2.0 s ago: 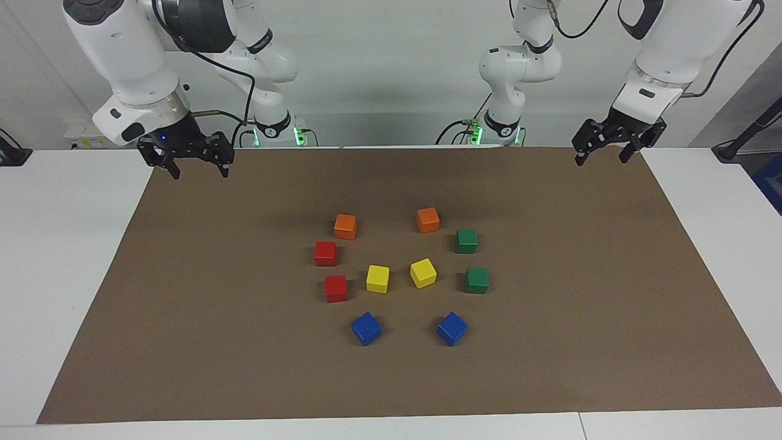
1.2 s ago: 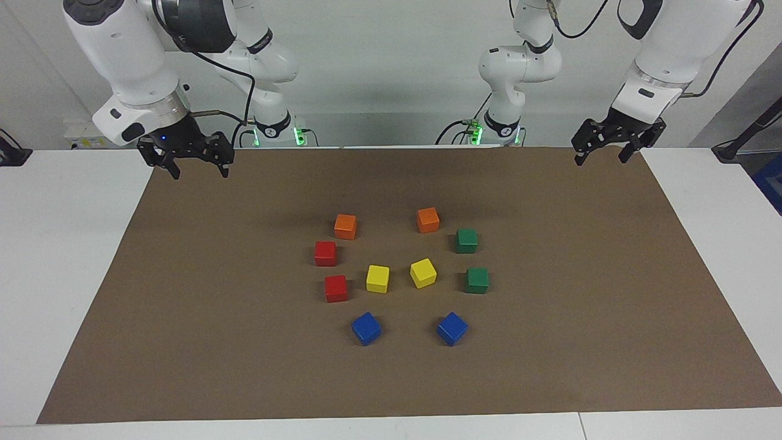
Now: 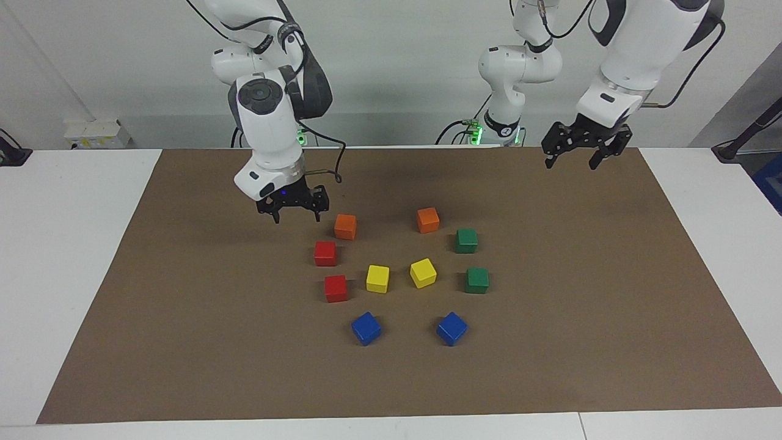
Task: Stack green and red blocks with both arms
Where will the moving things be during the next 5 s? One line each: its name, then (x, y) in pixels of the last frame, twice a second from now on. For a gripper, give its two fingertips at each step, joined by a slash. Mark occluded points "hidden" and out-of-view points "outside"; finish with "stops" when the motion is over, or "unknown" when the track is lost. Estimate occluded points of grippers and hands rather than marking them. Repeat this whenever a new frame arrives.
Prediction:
red block: (325, 253) (325, 253) (325, 253) (325, 253) (325, 253) (324, 253) (238, 268) (221, 273) stops
green block: (466, 241) (466, 241) (466, 241) (466, 241) (466, 241) (466, 241) (466, 241) (467, 241) (488, 238) (560, 218) (605, 215)
robot's left gripper: (550, 165)/(590, 166) (503, 183)/(541, 187) (482, 204)/(517, 206) (467, 221)/(500, 222) (457, 234)/(489, 235) (448, 245)/(479, 245) (450, 245)/(478, 245) (455, 246)/(472, 247) (473, 244)/(491, 243) (567, 214)/(587, 216) (595, 224)/(614, 226)
robot's right gripper: (277, 219)/(315, 217) (292, 233)/(328, 232) (303, 244)/(337, 243) (306, 251)/(339, 250) (313, 257)/(339, 256) (309, 256)/(328, 256) (232, 270)/(254, 267) (212, 276)/(233, 273) (213, 279)/(234, 275) stops

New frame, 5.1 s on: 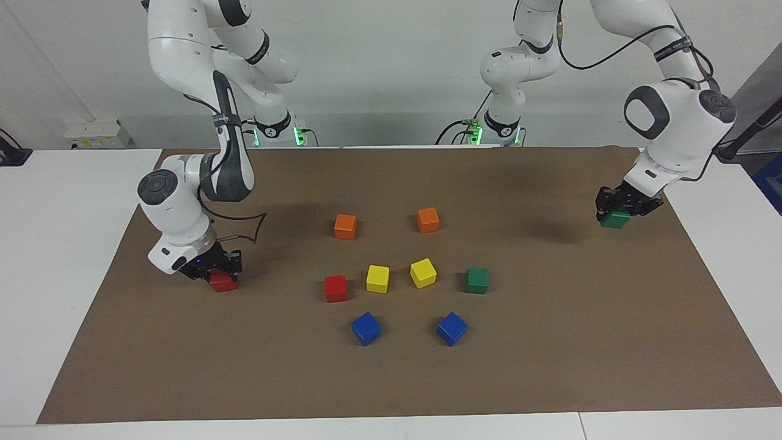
red block: (336, 288) (336, 288) (336, 288) (336, 288) (336, 288) (336, 288) (336, 288) (330, 290) (258, 268) (206, 255) (202, 258)
green block: (615, 216) (595, 236) (589, 242) stops
green block: (477, 280) (477, 280) (477, 280) (477, 280) (477, 280) (477, 280) (477, 280) (477, 280) (477, 280) (477, 280) (493, 271)
robot's left gripper: (588, 226)/(606, 228) (583, 239)/(601, 240) (578, 246)/(596, 247) (578, 246)/(596, 247) (578, 241)/(610, 245) (554, 235)/(590, 237) (481, 255)/(517, 259) (467, 280)/(503, 285) (463, 282)/(497, 287) (463, 281)/(491, 286) (469, 280)/(488, 283)
robot's right gripper: (208, 283)/(236, 278) (197, 268)/(236, 262) (270, 261)/(309, 259) (297, 276)/(335, 273) (312, 281)/(348, 277) (312, 282)/(348, 279) (319, 286)/(353, 281) (321, 289)/(341, 287) (268, 270)/(290, 268) (193, 252)/(217, 249) (193, 259)/(216, 256)

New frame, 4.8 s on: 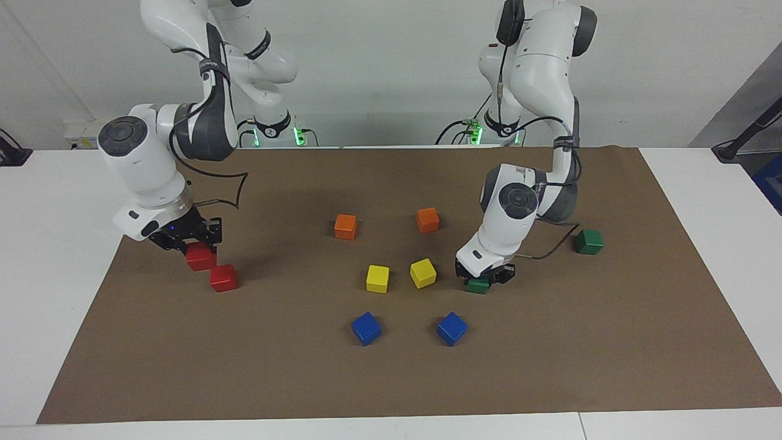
red block: (200, 257) (207, 262) (210, 265) (212, 268) stops
green block: (478, 280) (527, 252) (602, 220) (612, 222) (606, 227) (601, 231) stops
robot's left gripper: (467, 282)/(487, 285) (505, 262)/(526, 263) (597, 213)/(618, 215) (599, 225)/(619, 226) (594, 229)/(614, 231) (591, 233)/(610, 235) (590, 234)/(609, 236) (590, 235)/(609, 237) (584, 233)/(617, 236) (608, 222)/(645, 226) (621, 187)/(660, 186)
robot's right gripper: (191, 257)/(214, 254) (196, 261)/(219, 257) (199, 263)/(221, 260) (200, 266)/(222, 262) (204, 271)/(226, 267) (205, 270)/(227, 267) (205, 270)/(227, 267) (195, 269)/(233, 263) (185, 256)/(226, 250) (184, 194)/(228, 188) (175, 179)/(221, 174)

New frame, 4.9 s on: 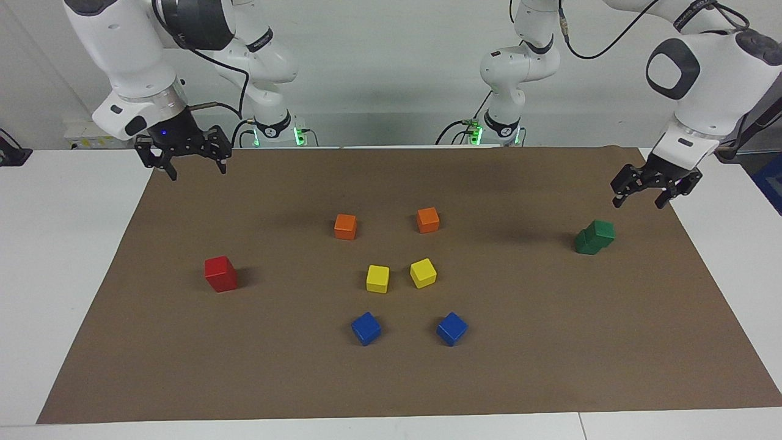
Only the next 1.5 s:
robot's left gripper: (619, 196)/(658, 195) (626, 160)/(665, 159) (611, 153)/(650, 152) (604, 152)/(643, 152)

